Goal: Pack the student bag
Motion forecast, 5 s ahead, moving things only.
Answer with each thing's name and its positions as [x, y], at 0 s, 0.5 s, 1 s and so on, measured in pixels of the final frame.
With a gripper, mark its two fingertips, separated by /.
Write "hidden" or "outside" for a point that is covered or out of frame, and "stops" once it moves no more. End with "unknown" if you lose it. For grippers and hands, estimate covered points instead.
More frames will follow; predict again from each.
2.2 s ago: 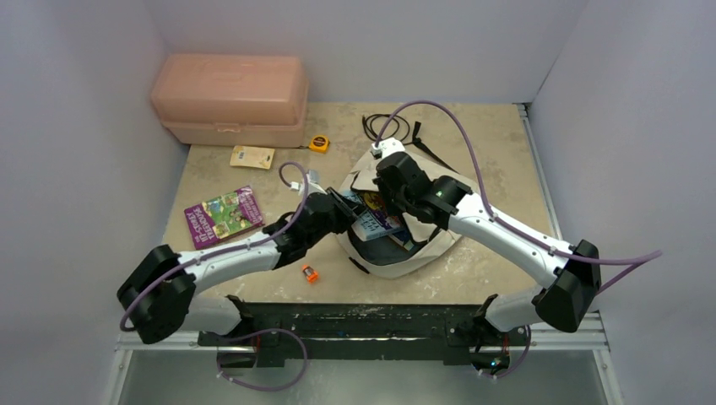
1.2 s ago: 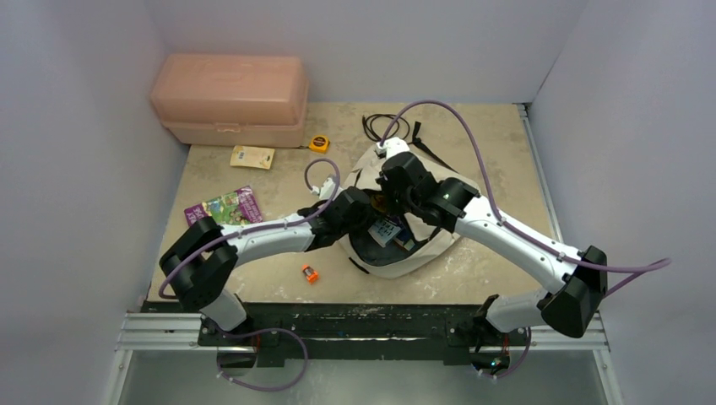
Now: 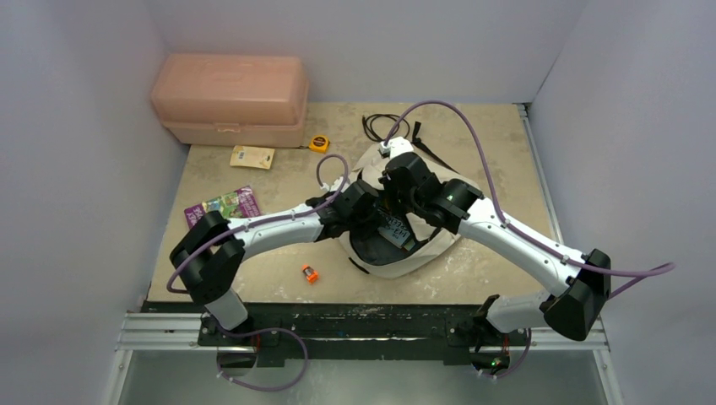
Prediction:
purple book: [224, 217] [224, 217] [224, 217] [224, 217] [224, 217] [224, 217] [224, 217] [223, 217] [231, 217] [244, 216] [249, 218]
robot's left gripper: [378, 230]/[386, 223] [381, 222]/[391, 215] [334, 240]/[353, 232] [279, 235]/[303, 232] [203, 206]/[236, 183] [161, 232]/[184, 204] [194, 228]/[212, 200] [220, 229]/[235, 202] [231, 228]/[244, 202] [273, 238]/[292, 215] [240, 240]/[259, 213]
robot's right gripper: [390, 199]/[390, 199] [390, 199]/[391, 199] [364, 210]/[388, 201] [320, 196]/[345, 186] [286, 201]/[307, 199] [259, 193]/[279, 194] [253, 204]/[269, 205] [253, 215]/[258, 215] [260, 224]/[261, 224] [282, 254]/[283, 254] [289, 202]/[302, 202]

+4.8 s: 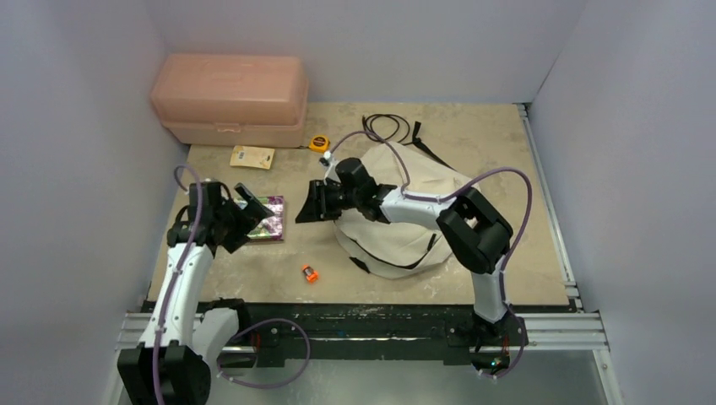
purple book: [248, 218] [249, 218] [248, 220] [245, 224] [260, 222] [279, 218] [280, 219] [282, 221] [282, 227] [280, 232] [276, 239]
robot's left gripper: [249, 238]/[272, 214] [255, 260]/[268, 230] [259, 255]/[269, 226] [261, 252]/[270, 224] [256, 252]/[268, 225] [244, 222]/[261, 198] [265, 237]/[274, 205] [276, 241]/[282, 208] [278, 224]/[280, 211] [280, 219]/[280, 218] [279, 226]/[279, 225]
robot's right gripper: [296, 221]/[306, 221] [275, 200]/[290, 200] [273, 198]/[282, 198] [273, 209]/[276, 209] [277, 210]/[277, 210] [310, 198]/[310, 199] [299, 204]/[299, 204] [301, 211]/[301, 210] [296, 220]/[296, 219] [297, 223]/[299, 220] [292, 235]/[318, 221]

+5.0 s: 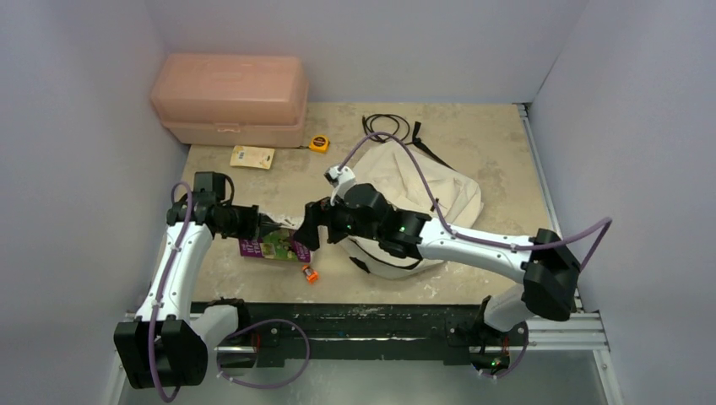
purple book: [275, 239] [276, 236] [276, 234] [275, 231] [277, 223] [293, 195] [309, 177] [324, 178] [324, 183] [318, 192] [293, 209]
robot's left gripper: [279, 227]/[279, 225] [276, 220]/[276, 219] [276, 222]/[276, 220] [277, 221]/[277, 220] [279, 218]/[279, 217] [269, 211]/[280, 179] [268, 207]/[285, 186] [293, 207]/[298, 180] [298, 198]/[300, 189] [300, 200]/[301, 196] [262, 216]/[266, 210]
robot's right gripper: [294, 236]/[320, 223] [301, 252]/[323, 250] [295, 254]/[316, 260] [293, 238]/[310, 245] [305, 232]/[308, 233] [311, 219]/[313, 221] [352, 178]/[353, 181] [368, 183]/[368, 185] [368, 188]/[368, 190] [365, 188]/[366, 189] [375, 189]/[398, 187]

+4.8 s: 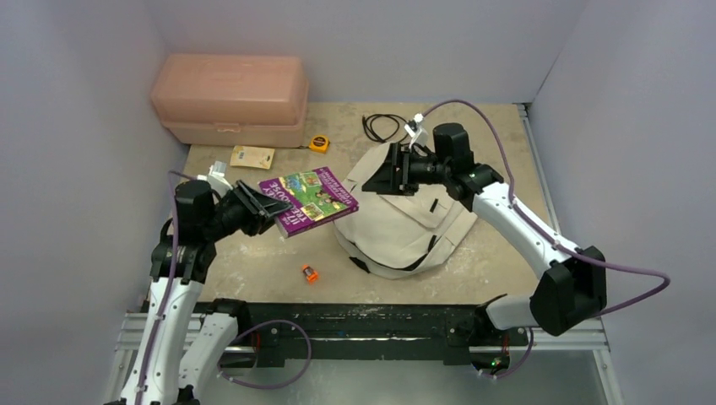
purple book: [309, 201] [269, 222] [264, 233] [275, 236] [299, 236] [326, 228] [353, 219] [376, 212] [388, 214] [398, 218] [399, 219]
robot's left gripper: [288, 209]/[290, 204] [242, 233]/[247, 227] [248, 241]/[253, 235] [258, 244]/[262, 238] [281, 241]/[284, 236] [303, 238]/[306, 233] [333, 224]/[337, 219] [361, 214]/[365, 210] [388, 203]/[392, 199] [383, 224]/[402, 211] [381, 230]/[400, 221]
robot's right gripper: [364, 187]/[377, 191] [348, 239]/[373, 219] [366, 259]/[384, 236] [378, 234]/[387, 227] [388, 222]/[388, 222] [388, 199]/[388, 199] [388, 196]/[388, 196] [386, 197]/[386, 197] [388, 199]/[388, 199] stops

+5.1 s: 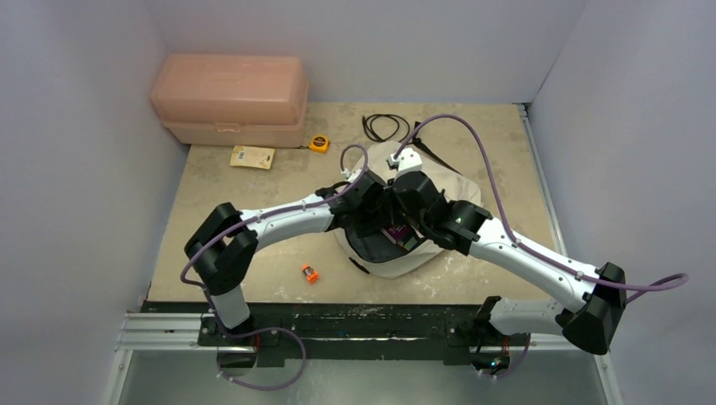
robot's left gripper: [378, 231]/[399, 223] [377, 235]/[383, 233] [388, 235]/[394, 233] [346, 244]/[362, 239] [344, 245]/[364, 243] [360, 254]/[380, 252] [362, 250]/[384, 248] [364, 249]/[380, 247] [366, 250]/[376, 249] [349, 252]/[366, 256] [389, 241]/[409, 245]
robot's right gripper: [391, 203]/[391, 203] [389, 205]/[389, 205] [389, 206]/[389, 206] [372, 236]/[379, 233] [387, 232]/[418, 224] [425, 221]/[444, 225] [428, 227]/[437, 229] [425, 232]/[425, 232] [407, 244]/[407, 244] [395, 246]/[397, 246] [419, 217]/[433, 221]

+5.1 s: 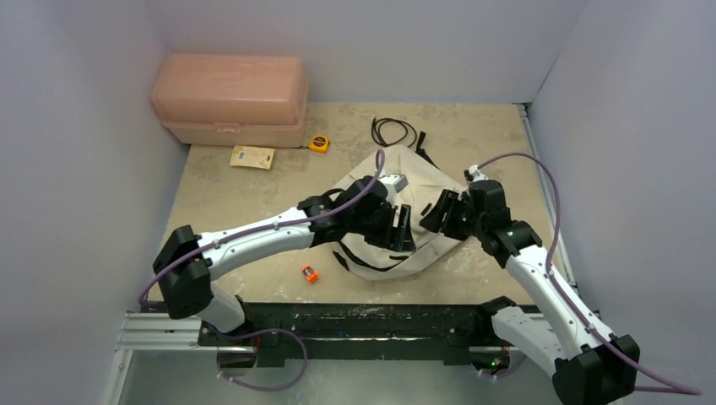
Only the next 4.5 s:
robot's left gripper: [395, 243]/[414, 248] [391, 254]/[406, 260] [393, 255]/[407, 260] [391, 252]/[408, 260] [391, 257]/[406, 264] [390, 257]/[407, 263] [385, 259]/[395, 256] [383, 260]/[395, 251] [387, 254]/[396, 248] [394, 243]/[395, 242]
robot's right gripper: [421, 222]/[436, 227] [416, 248]/[434, 255] [407, 262]/[418, 270] [411, 264]/[411, 264] [411, 263]/[411, 263] [411, 263]/[411, 263] [411, 263]/[411, 263] [411, 263]/[411, 263] [412, 264]/[412, 264] [418, 255]/[420, 256]

